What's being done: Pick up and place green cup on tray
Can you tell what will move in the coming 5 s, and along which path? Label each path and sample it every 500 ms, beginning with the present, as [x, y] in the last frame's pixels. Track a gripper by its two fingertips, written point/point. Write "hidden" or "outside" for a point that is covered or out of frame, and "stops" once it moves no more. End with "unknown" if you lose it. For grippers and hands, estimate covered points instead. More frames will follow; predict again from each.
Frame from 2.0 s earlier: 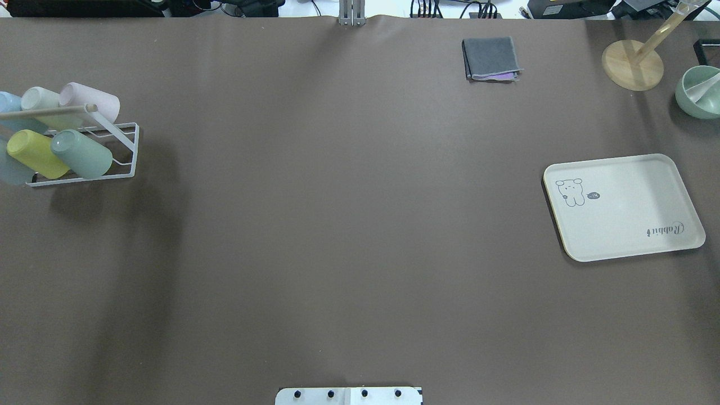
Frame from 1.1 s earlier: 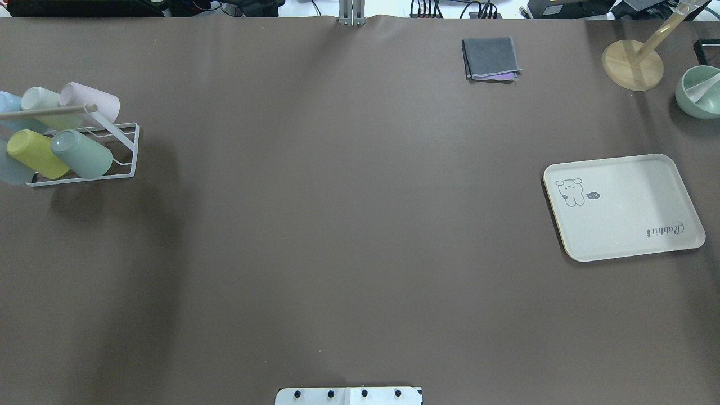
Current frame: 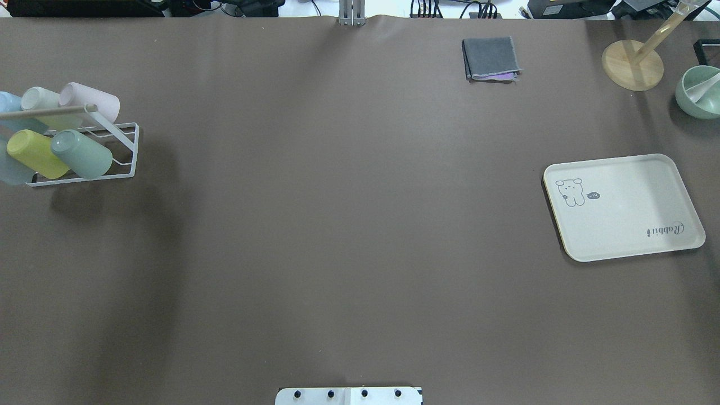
white rabbit tray: [624, 208] [624, 208] [624, 208] [624, 208] [624, 208] [624, 206] [622, 202] [610, 197] [548, 185] [452, 168] [379, 204]
robot's left gripper: outside outside outside outside outside outside outside outside outside outside [43, 134]/[19, 183]
robot's right gripper: outside outside outside [706, 173]/outside [673, 187]/[712, 187] [670, 193]/[706, 194] [675, 197]/[688, 197] [676, 195]/[678, 195] [628, 165]/[630, 165] [524, 158]/[526, 158] [442, 198]/[444, 198]

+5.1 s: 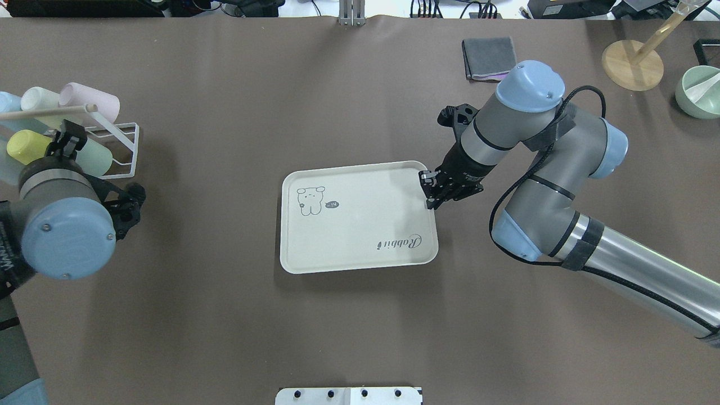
white rabbit tray: [359, 217] [349, 231] [346, 235] stops
robot's left gripper: [58, 135]/[32, 183] [68, 138]/[35, 181] [69, 142]/[32, 180] [83, 143]/[44, 177] [94, 145]/[54, 175] [101, 144]/[61, 172] [105, 143]/[66, 169] stops
robot's right gripper: [430, 206]/[432, 206] [417, 220]/[419, 220] [411, 226]/[415, 226] [434, 202]/[464, 206] [540, 176]/[577, 183] [688, 197]/outside outside outside outside stops

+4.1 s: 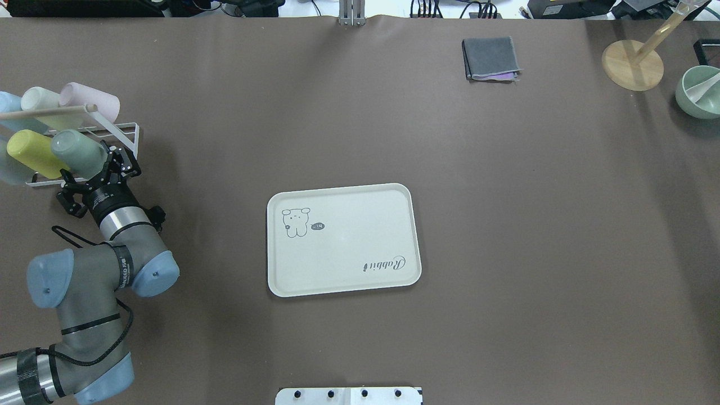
green cup: [82, 154] [81, 153] [80, 153] [77, 151] [64, 142] [52, 134] [63, 119] [111, 103] [170, 108] [230, 125] [276, 152]
robot's left gripper: [103, 144]/[66, 169] [103, 145]/[66, 170] [101, 145]/[68, 168] [98, 144]/[72, 162] [92, 140]/[65, 159] [75, 132]/[46, 152] [88, 112]/[59, 134] [141, 95]/[118, 121] [184, 93]/[168, 122] [244, 111]/[234, 140] [299, 146]/[295, 179]

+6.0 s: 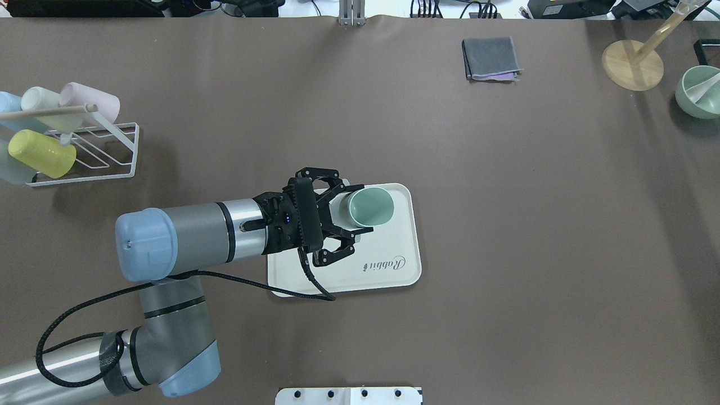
green cup: [362, 209] [366, 214] [357, 219] [355, 220] [353, 221] [350, 224] [349, 225] [343, 226] [334, 231] stops
robot's left gripper: [362, 191]/[369, 227] [365, 198]/[374, 233] [353, 205]/[362, 238] [351, 208]/[362, 237] [348, 209]/[358, 238] [346, 213]/[357, 241] [345, 214]/[356, 241] [339, 209]/[353, 246] [336, 208]/[352, 247] [348, 204]/[364, 244] [351, 172]/[369, 214]

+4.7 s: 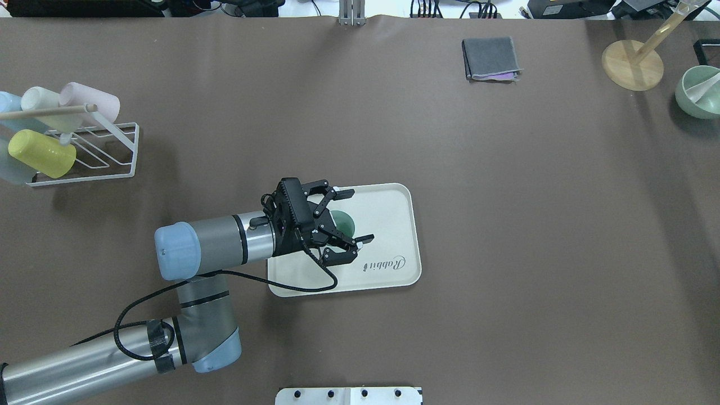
robot's left gripper: [354, 195]/[371, 236] [340, 151]/[357, 194] [294, 106]/[309, 152] [243, 64]/[262, 111] [215, 79]/[236, 122] [147, 65]/[175, 105] outside/[36, 97] outside outside outside outside

